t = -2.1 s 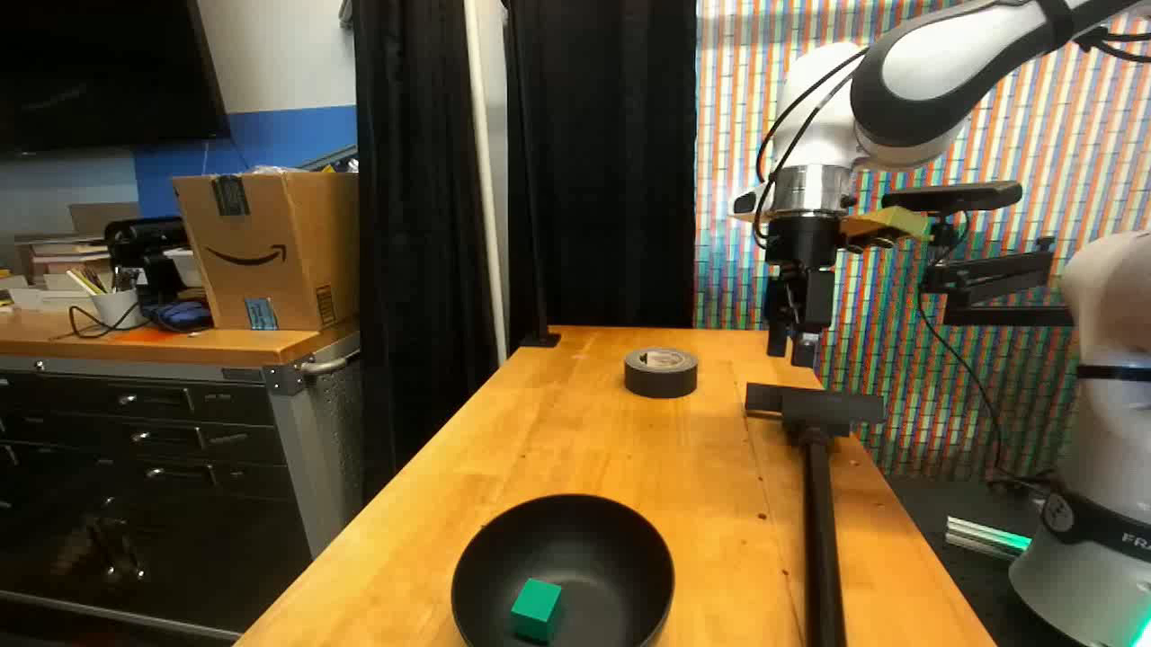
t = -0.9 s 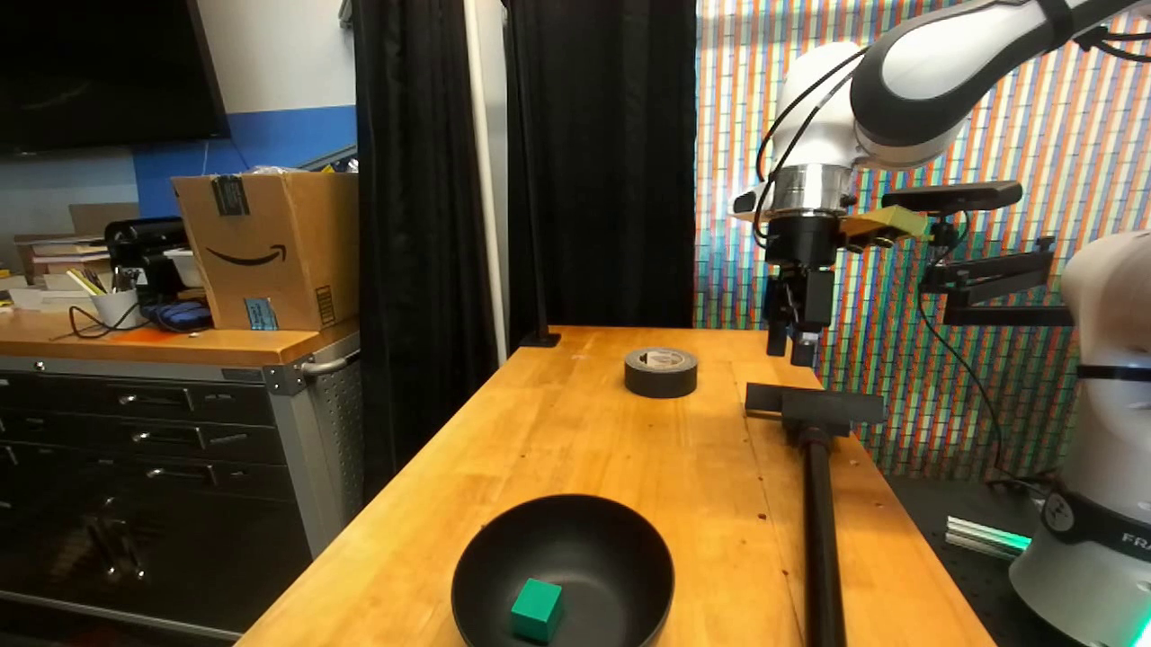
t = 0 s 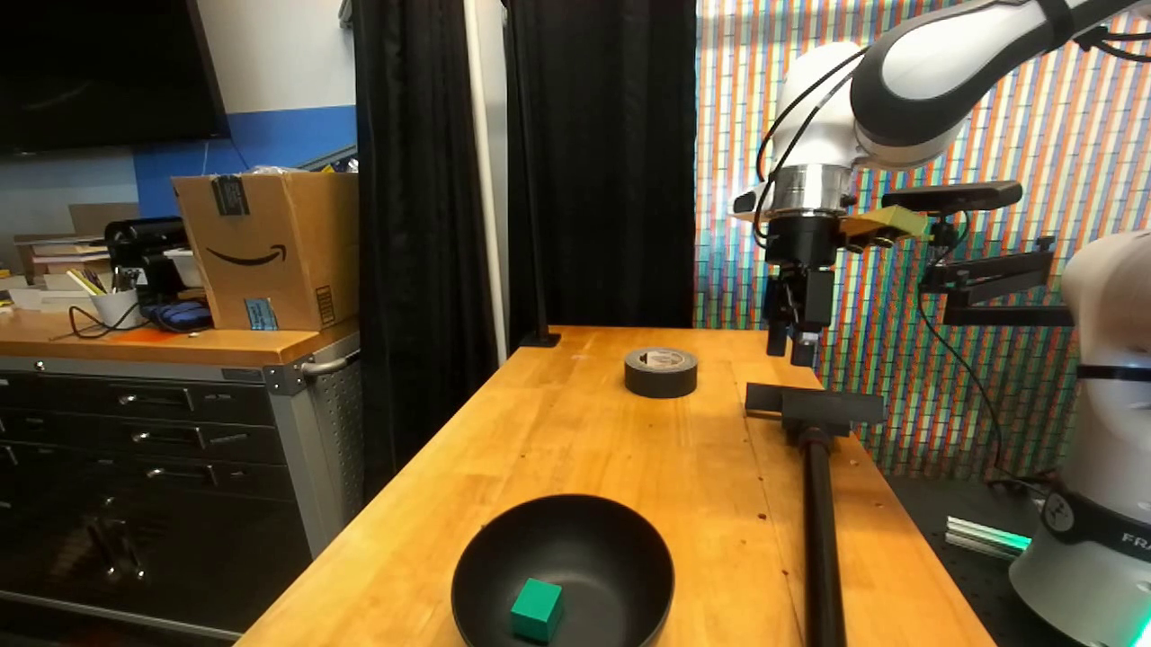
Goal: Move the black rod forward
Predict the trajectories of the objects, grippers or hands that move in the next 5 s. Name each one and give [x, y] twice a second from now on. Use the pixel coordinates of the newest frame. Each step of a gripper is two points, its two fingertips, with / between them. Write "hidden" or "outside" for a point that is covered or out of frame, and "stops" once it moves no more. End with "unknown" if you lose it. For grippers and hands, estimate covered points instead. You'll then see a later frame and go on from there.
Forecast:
gripper: [775, 356]/[800, 366] [775, 356]/[800, 366] [785, 360]/[815, 371] [829, 375]/[890, 376] [830, 385]/[910, 383] [830, 397]/[924, 393] [806, 405]/[901, 401] [772, 418]/[863, 414] [762, 424]/[850, 421] [783, 440]/[872, 436] [796, 448]/[884, 443]

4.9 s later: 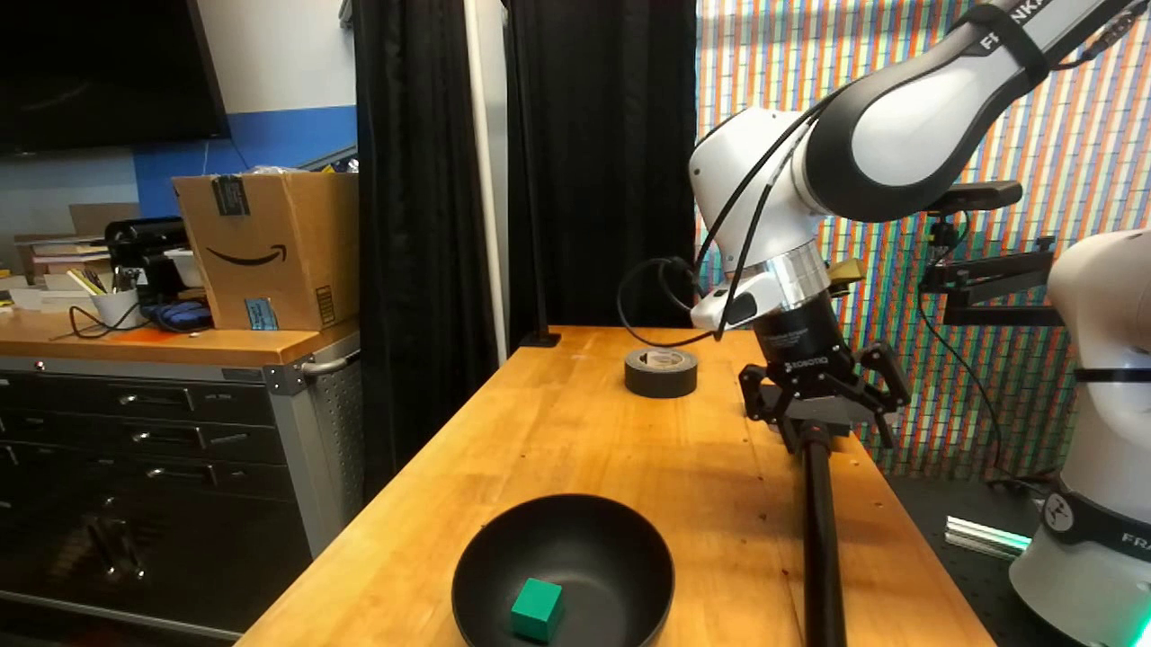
black rod with plate and clamp: [820, 518] [820, 518] [820, 518] [820, 518] [820, 518] [817, 519] [801, 520] [768, 515] [737, 510] [719, 504] [701, 498]
black bowl: [563, 580] [563, 580] [563, 580] [563, 580] [563, 580] [563, 580] [561, 580] [552, 578] [542, 576] [524, 570] [505, 564]
green cube: [536, 609] [536, 609] [536, 609] [536, 609] [536, 609] [536, 609] [534, 609] [528, 606] [521, 603] [505, 597] [489, 591]
gripper: [796, 448]/[884, 443] [796, 455]/[885, 450] [796, 474]/[884, 470] [779, 485]/[863, 485] [779, 490]/[859, 493] [800, 498]/[839, 501] [803, 499]/[835, 501] [780, 489]/[811, 492] [749, 476]/[776, 479] [731, 469]/[757, 472] [720, 466]/[745, 469]

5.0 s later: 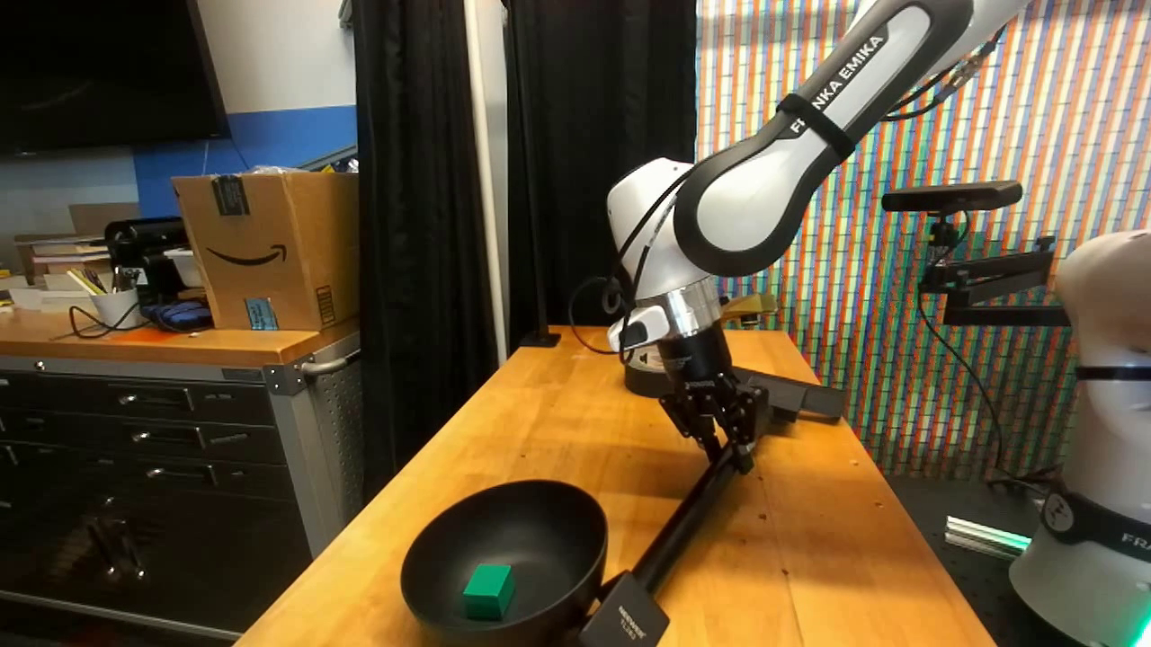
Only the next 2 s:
black rod with plate and clamp: [701, 498] [680, 492] [662, 487] stops
black bowl: [505, 564] [488, 553] [475, 541] stops
green cube: [489, 591] [476, 580] [464, 568] [460, 559] [460, 559]
gripper: [720, 466]/[745, 469] [705, 459]/[729, 462] [694, 450]/[716, 453] stops

